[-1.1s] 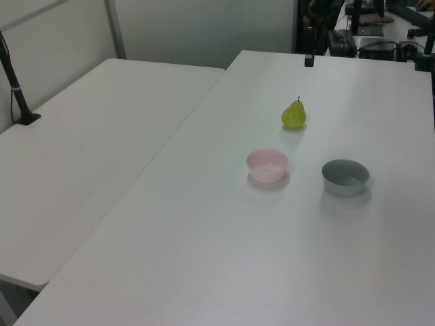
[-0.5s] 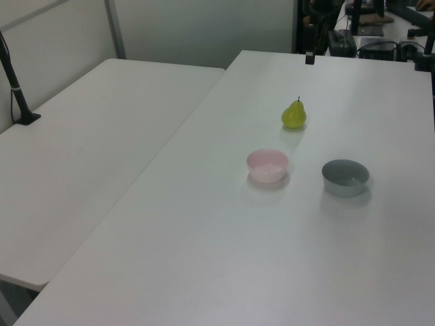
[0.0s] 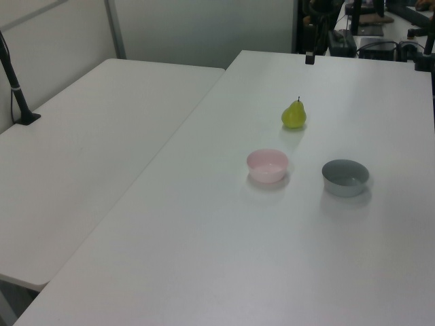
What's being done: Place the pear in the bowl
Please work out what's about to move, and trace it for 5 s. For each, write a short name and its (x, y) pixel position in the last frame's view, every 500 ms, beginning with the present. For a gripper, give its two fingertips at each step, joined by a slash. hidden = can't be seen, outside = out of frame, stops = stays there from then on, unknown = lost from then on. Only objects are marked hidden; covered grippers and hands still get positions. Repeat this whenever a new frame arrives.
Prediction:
gripper: (320, 49)/(310, 63) (320, 49)/(311, 63) (321, 46)/(314, 60) (315, 46)/(309, 60) (301, 79)/(296, 93) (299, 99)/(294, 113) (297, 104)/(293, 118) (297, 107)/(294, 120) (297, 108)/(294, 118) (295, 102)/(293, 110) (296, 98)/(294, 105)

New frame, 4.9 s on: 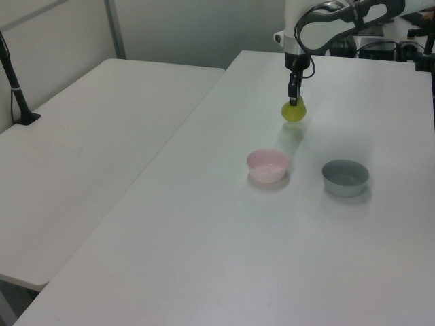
green pear: (294, 109) (293, 100) (282, 101) (274, 117) (273, 133) (274, 149) (268, 159) stops
gripper: (296, 98)/(294, 105) (298, 85)/(296, 91) (285, 86)/(283, 94) (276, 104)/(274, 112) (275, 119)/(272, 127) (274, 137)/(271, 145) (268, 144)/(265, 153) (268, 148)/(265, 159) (266, 132)/(260, 151) (293, 79)/(285, 95) (316, 45)/(305, 59)

